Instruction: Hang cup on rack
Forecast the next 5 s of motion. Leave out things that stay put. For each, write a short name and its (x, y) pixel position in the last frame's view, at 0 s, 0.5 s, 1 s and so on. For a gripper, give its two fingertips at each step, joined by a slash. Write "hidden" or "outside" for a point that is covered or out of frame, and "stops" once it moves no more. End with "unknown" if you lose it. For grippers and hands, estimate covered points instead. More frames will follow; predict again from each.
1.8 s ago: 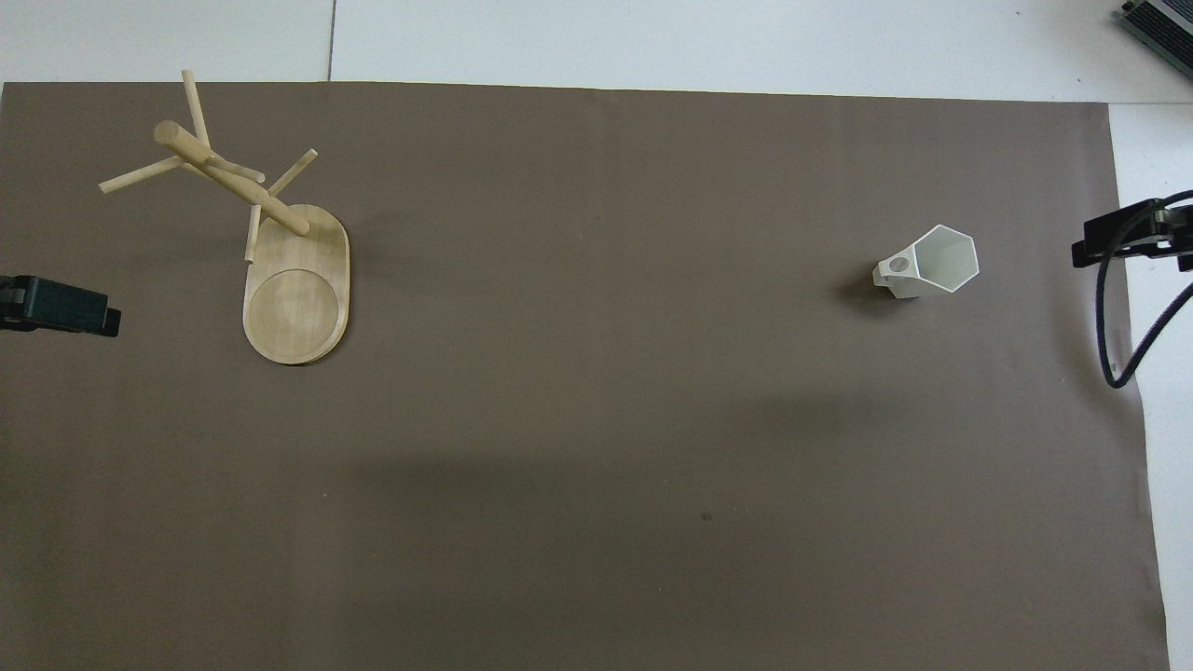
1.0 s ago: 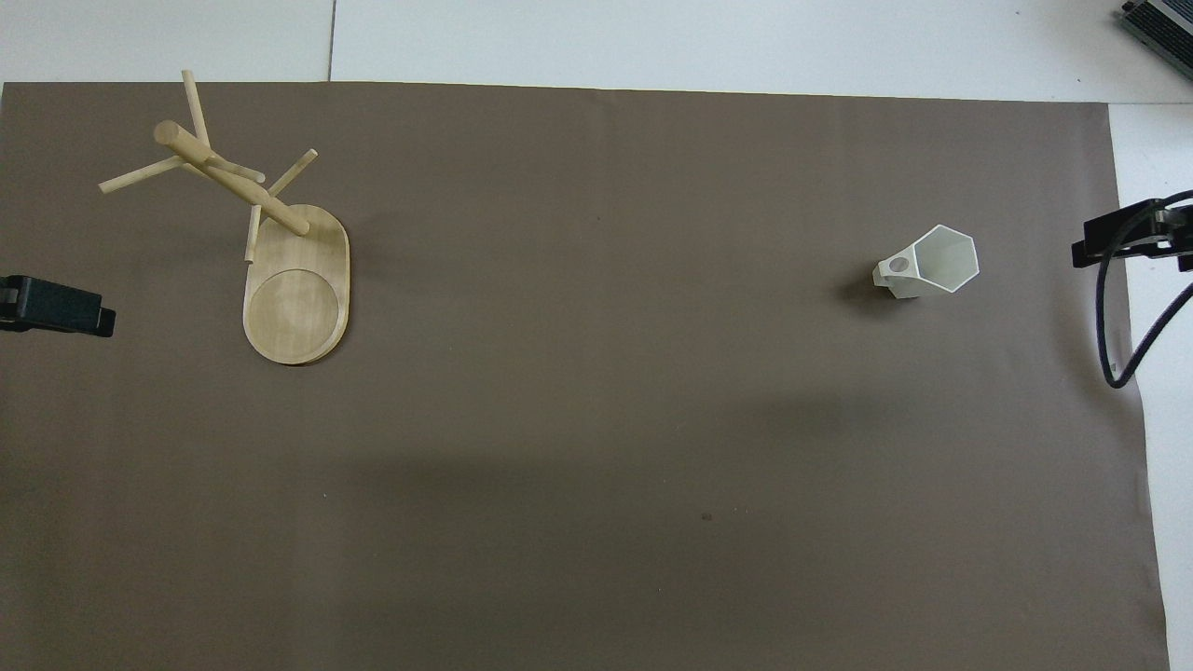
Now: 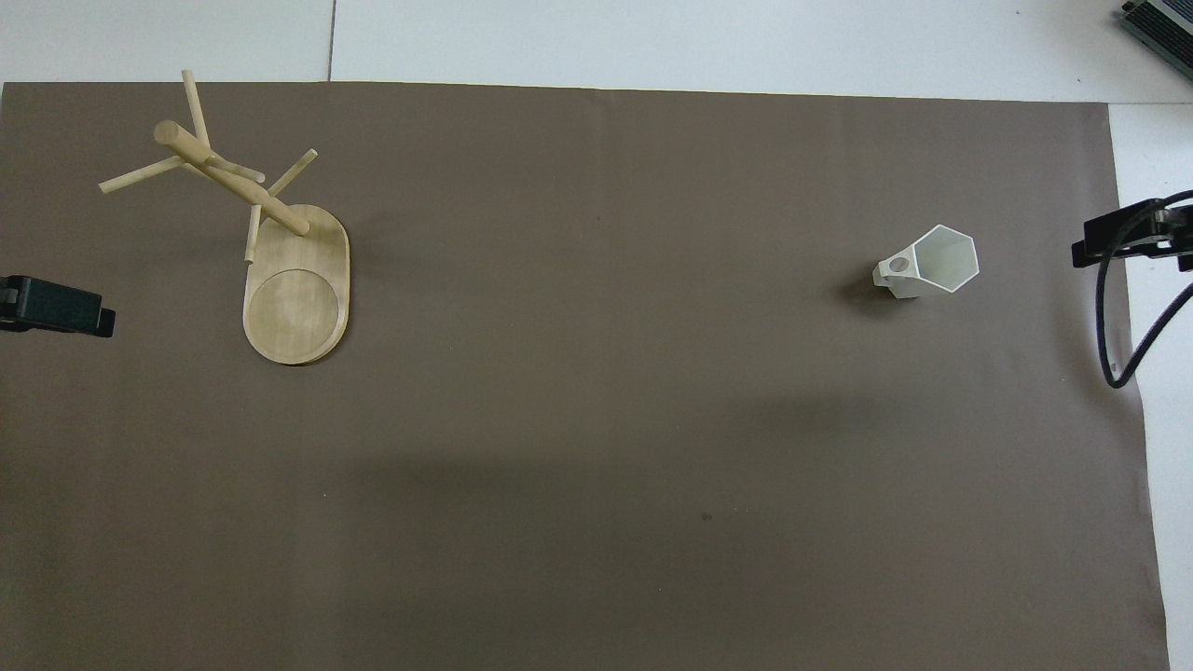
robot's right gripper: (1180, 260)/(1081, 255) (1180, 260)/(1081, 255) (1180, 260)/(1081, 255) (1180, 260)/(1081, 255) (1180, 260)/(1081, 255) (1180, 260)/(1081, 255) (1183, 260)/(1084, 255) (1181, 258)/(1082, 256) (1088, 233)/(1006, 241) (1036, 240)/(963, 244) (1018, 246)/(949, 249)

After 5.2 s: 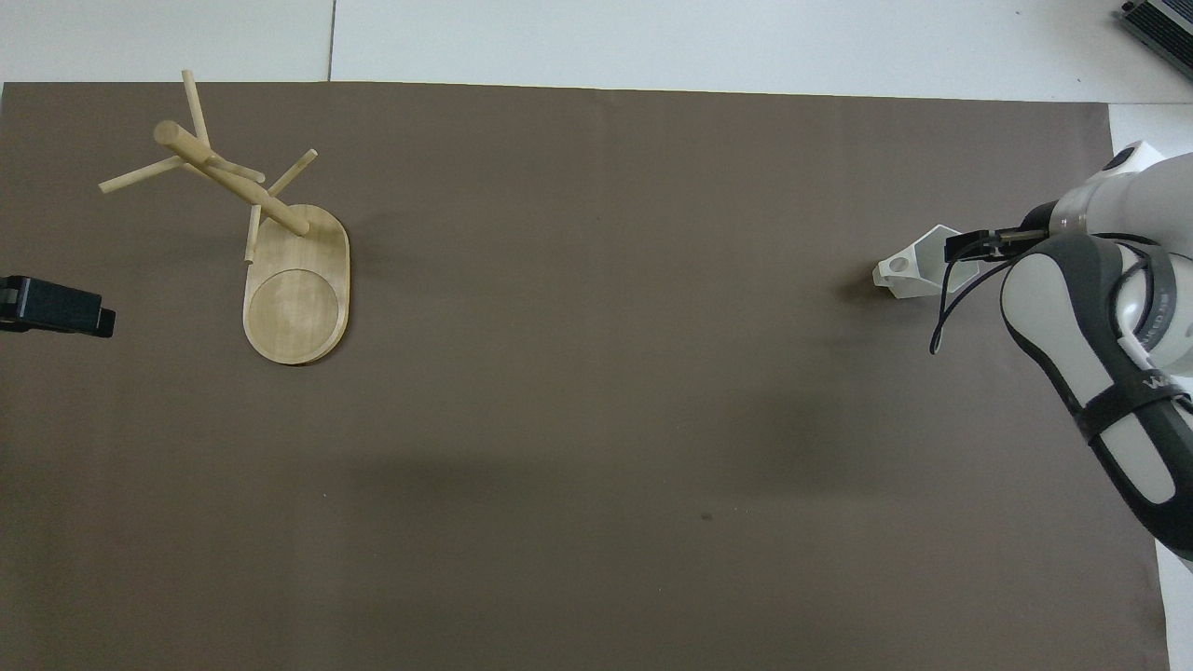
white hexagonal cup: (928, 263) (928, 263) (928, 263) (928, 263) (928, 263) (933, 259) (936, 257) (913, 219) (722, 181) (548, 241) (424, 268)
robot's left gripper: (98, 322)/outside (98, 322)/outside (98, 322)/outside (98, 322)/outside (98, 322)/outside (98, 322)/outside (98, 322)/outside (99, 323)/outside (132, 317)/(33, 366) (186, 303)/(143, 399) (197, 264)/(207, 374)
robot's right gripper: (1015, 251)/(947, 253) (1012, 253)/(947, 255) (999, 248)/(957, 249) (989, 255)/(951, 257) (981, 258)/(953, 259) (972, 258)/(961, 258) (968, 255)/(965, 255) (958, 215)/(955, 214) (767, 183)/(765, 182) (595, 247)/(592, 246) (475, 282)/(471, 281)

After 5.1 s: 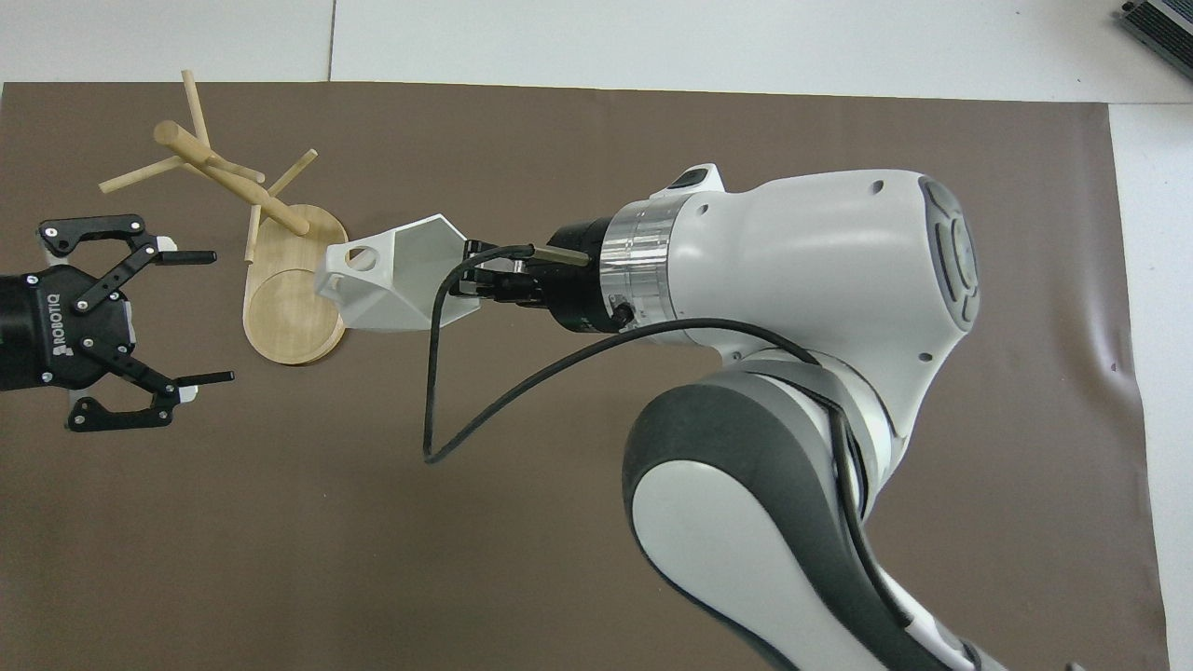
white hexagonal cup: (399, 274) (365, 287) (365, 285) (367, 283) (368, 282) (368, 282) (367, 283) (366, 285) (322, 249) (315, 211) (318, 195)
robot's left gripper: (211, 259)/(227, 368) (285, 277)/(307, 382) (308, 258)/(338, 359) (313, 238)/(345, 337) (341, 244)/(369, 341) (350, 253)/(372, 331) (348, 251)/(369, 330) (350, 259)/(371, 335) (289, 243)/(325, 307) (287, 224)/(332, 267) (292, 213)/(340, 246)
robot's right gripper: (456, 282)/(453, 281) (428, 298)/(425, 297) (429, 295)/(426, 294) (429, 294)/(426, 293) (430, 292)/(427, 291) (433, 291)/(427, 290) (469, 301)/(402, 279) (516, 288)/(437, 256) (824, 217)/(741, 196) (1070, 225)/(978, 226) (1146, 270)/(1053, 269)

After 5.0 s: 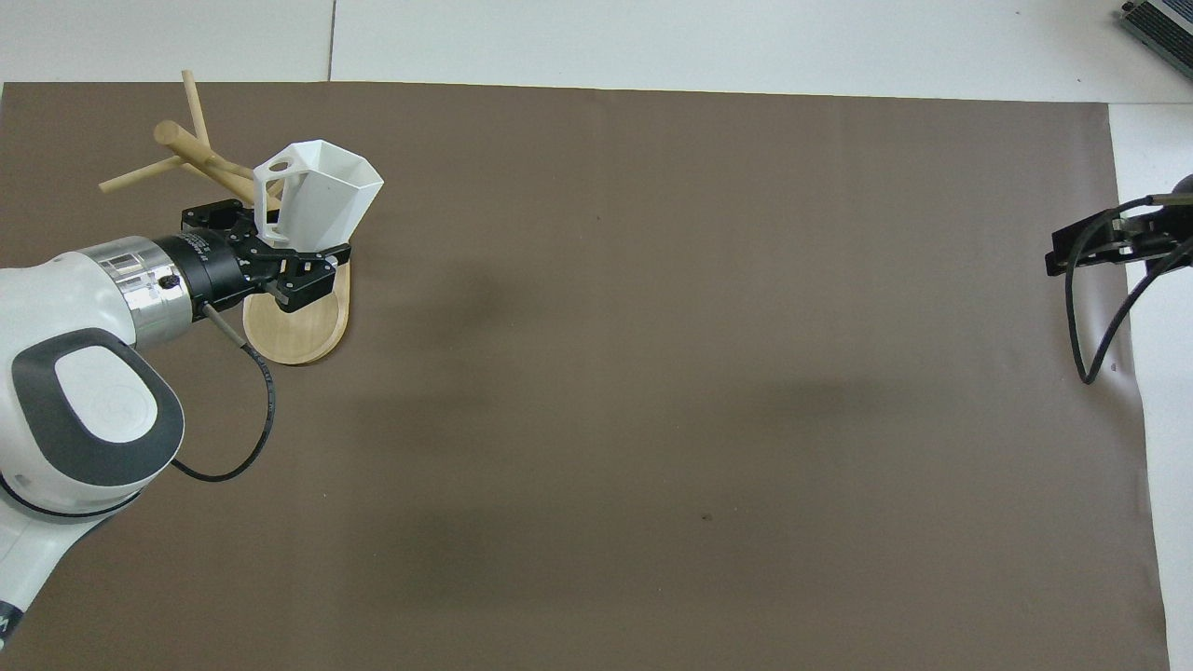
white hexagonal cup: (319, 196) (311, 191) (303, 187) (289, 181) (280, 177) (259, 174) (267, 180) (267, 184) (270, 186) (281, 186) (267, 186)
robot's left gripper: (293, 214)/(341, 248) (288, 211)/(337, 241) (276, 207)/(327, 235) (266, 202)/(318, 228) (258, 201)/(310, 224) (240, 199)/(293, 217) (237, 200)/(293, 218) (222, 198)/(292, 222) (195, 205)/(259, 249) (117, 200)/(181, 265) (110, 206)/(141, 296)
robot's right gripper: (1147, 265)/(1053, 264) (1165, 291)/(1072, 286) (1170, 277)/(1073, 274) stops

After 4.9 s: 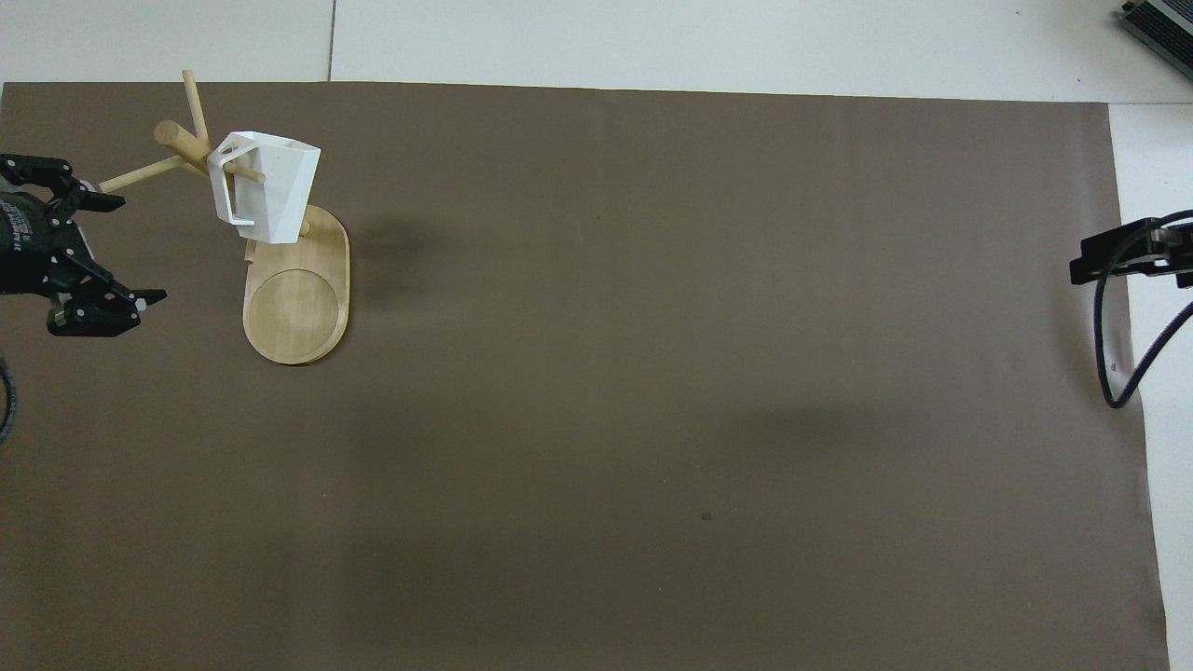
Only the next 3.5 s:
robot's left gripper: (110, 205)/(150, 291) (115, 212)/(107, 310) (129, 241)/(52, 303) (123, 306)/(15, 310) (95, 306)/outside (82, 316)/outside (104, 320)/outside (101, 323)/outside

